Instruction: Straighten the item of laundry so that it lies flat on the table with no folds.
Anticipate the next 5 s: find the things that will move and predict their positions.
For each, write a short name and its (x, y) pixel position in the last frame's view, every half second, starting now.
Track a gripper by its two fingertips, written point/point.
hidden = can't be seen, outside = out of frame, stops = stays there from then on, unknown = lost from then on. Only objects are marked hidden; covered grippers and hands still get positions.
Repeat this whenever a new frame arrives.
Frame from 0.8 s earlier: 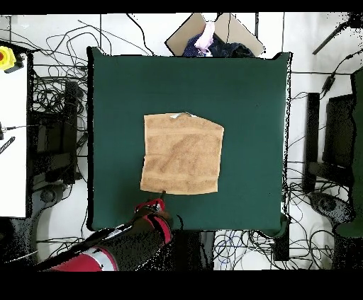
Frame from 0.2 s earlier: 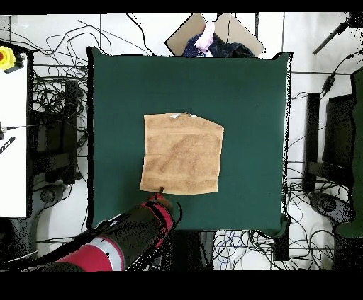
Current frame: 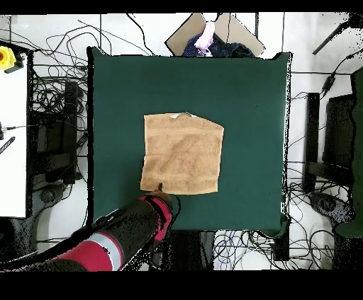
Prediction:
gripper: (151, 193)/(158, 187) (152, 192)/(158, 186) (154, 190)/(157, 187) (155, 188)/(155, 188) (156, 188)/(156, 188) (156, 188)/(156, 188) (157, 188)/(157, 188) (158, 188)/(158, 188) (158, 188)/(158, 188) (159, 189)/(159, 189) (162, 192)/(162, 192)

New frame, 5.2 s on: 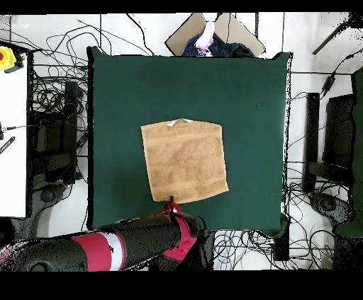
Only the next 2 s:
tan towel: (185, 161) (188, 169) (192, 168) (193, 165) (191, 165)
gripper: (168, 199)/(168, 199) (178, 213)/(178, 213) (190, 208)/(190, 208) (193, 197)/(193, 197) (189, 197)/(189, 197)

